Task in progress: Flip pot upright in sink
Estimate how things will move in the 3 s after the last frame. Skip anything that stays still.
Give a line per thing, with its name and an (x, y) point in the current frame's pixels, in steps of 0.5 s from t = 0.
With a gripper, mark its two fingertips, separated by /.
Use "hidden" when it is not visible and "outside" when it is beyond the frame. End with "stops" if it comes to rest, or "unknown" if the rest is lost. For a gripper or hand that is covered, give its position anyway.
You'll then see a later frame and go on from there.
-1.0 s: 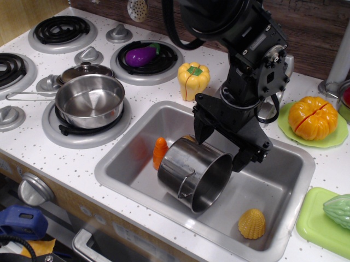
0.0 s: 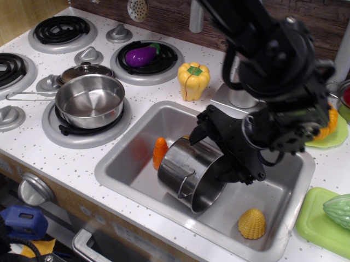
steel two-handled pot: (195, 174) (194, 174) (192, 172) (198, 176) (212, 186) (207, 188) (204, 189)
black robot gripper: (190, 144)/(217, 179) (192, 142)/(214, 176) (187, 140)/(201, 165) (189, 150)/(196, 161) (188, 155)/(192, 160) (178, 157)/(185, 167) (175, 156)/(189, 171)

